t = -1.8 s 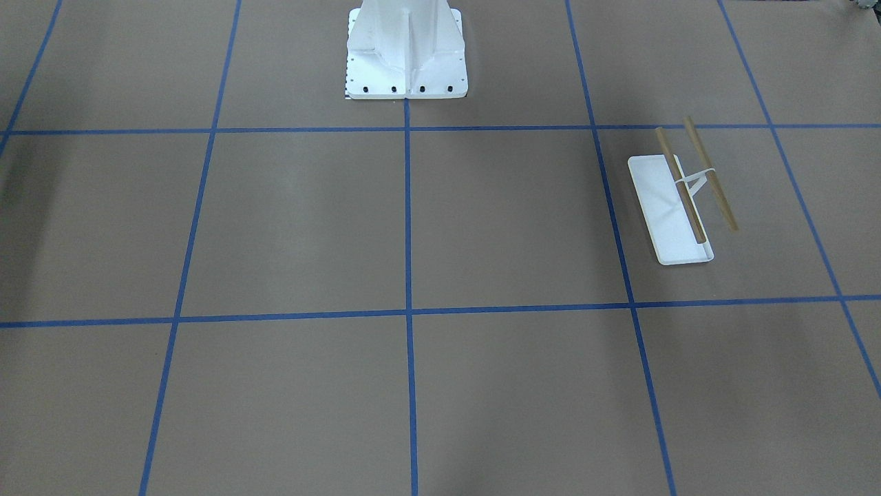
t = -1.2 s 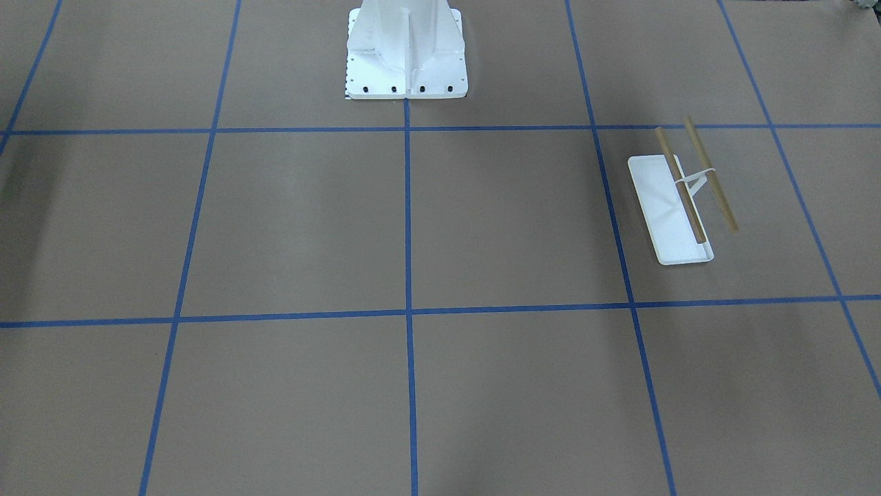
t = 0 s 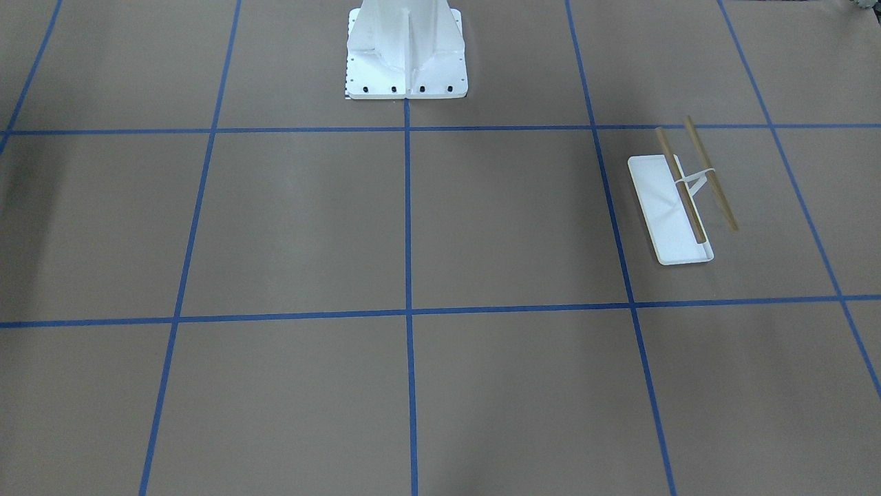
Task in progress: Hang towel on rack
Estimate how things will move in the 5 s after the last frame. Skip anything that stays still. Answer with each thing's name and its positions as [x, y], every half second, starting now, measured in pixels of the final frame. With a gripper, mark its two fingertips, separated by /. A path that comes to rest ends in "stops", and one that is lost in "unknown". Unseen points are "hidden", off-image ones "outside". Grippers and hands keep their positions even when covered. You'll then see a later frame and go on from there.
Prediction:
grey and blue towel: hidden hidden hidden hidden hidden hidden hidden hidden hidden [6, 256] [76, 245]
robot's left gripper: outside outside outside outside outside outside outside outside outside [787, 224]/[745, 229] [654, 227]/[607, 230]
robot's right gripper: outside outside outside outside outside outside outside outside outside outside [94, 234]/[91, 236]

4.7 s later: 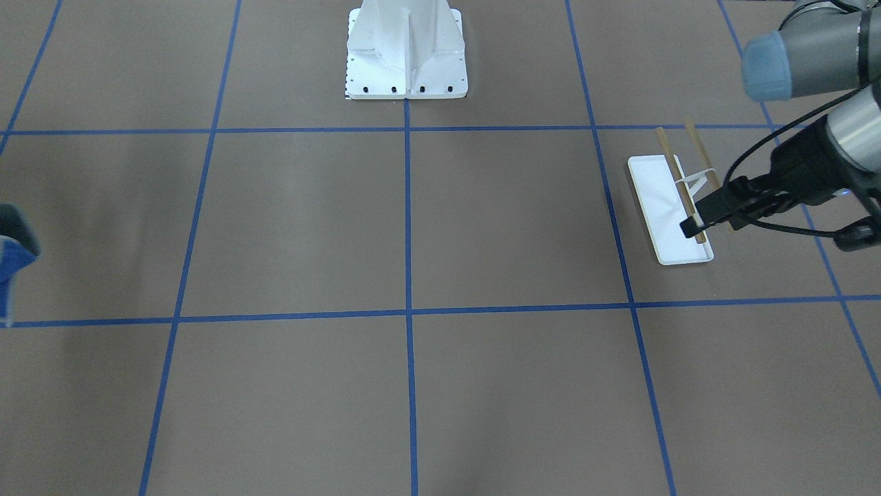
grey and blue towel: [6, 256] [119, 238] [233, 219] [347, 200] [351, 199] [361, 216] [377, 246] [420, 256] [506, 232] [593, 209] [638, 200]
robot's left gripper: [730, 227]/[686, 233] [608, 231]/[558, 230] [504, 231]/[452, 222] [427, 206]/[371, 190] [403, 215]/[353, 199] [380, 214]/[374, 212] [376, 212]/[376, 212] [384, 210]/[384, 210] [488, 197]/[488, 197] [628, 143]/[628, 143] [709, 132]/[708, 132]
robot's right gripper: outside [172, 226]/[169, 228] [306, 199]/[303, 201] [341, 184]/[338, 186] [345, 181]/[342, 183] [341, 182]/[339, 184] [336, 183]/[332, 186] [331, 182]/[290, 203] [227, 215]/[166, 234] [119, 243]/[49, 260] [81, 260]/[8, 278]

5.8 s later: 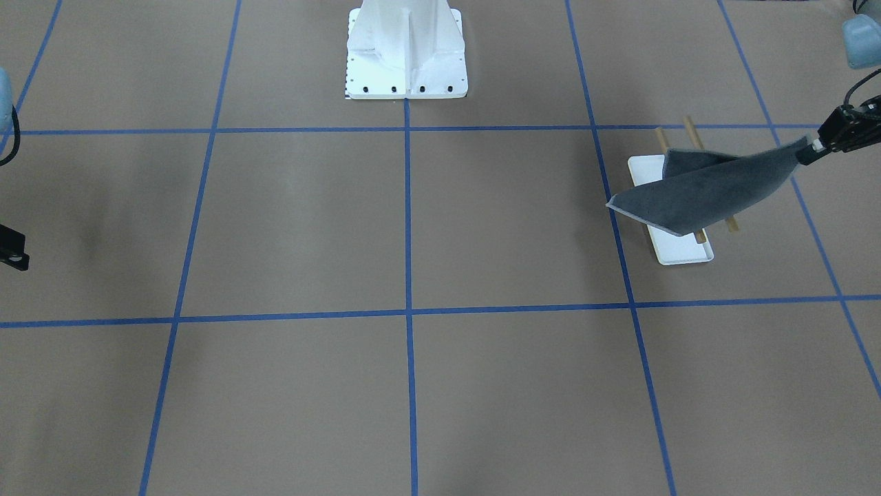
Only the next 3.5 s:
robot's left gripper: [795, 163]/[795, 162] [812, 172]/[806, 170] [849, 178]/[815, 171] outside/[845, 190] outside/[880, 194] outside outside outside
robot's right gripper: [25, 265]/outside [15, 265]/outside outside outside outside outside outside outside

